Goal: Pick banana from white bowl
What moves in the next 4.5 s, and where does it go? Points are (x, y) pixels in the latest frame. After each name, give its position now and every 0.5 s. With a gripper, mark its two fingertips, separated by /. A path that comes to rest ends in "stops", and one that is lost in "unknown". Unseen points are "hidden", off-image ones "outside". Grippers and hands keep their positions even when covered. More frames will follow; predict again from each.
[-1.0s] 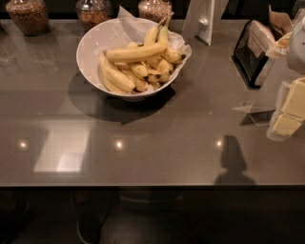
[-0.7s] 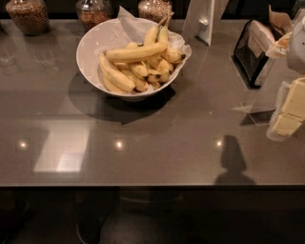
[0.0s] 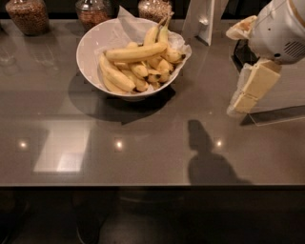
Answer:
yellow banana: (137, 53) (137, 53) (137, 53) (137, 53) (137, 53) (137, 53) (137, 53) (138, 52) (142, 48) (160, 47)
robot gripper: (233, 114)/(227, 33) (203, 93)/(192, 17) (178, 75)/(165, 6) (162, 72)/(144, 9) (149, 71)/(133, 24) (145, 69)/(133, 31) (145, 68)/(135, 38) (148, 65)/(139, 42) (153, 56)/(148, 41) (172, 57)/(165, 40)

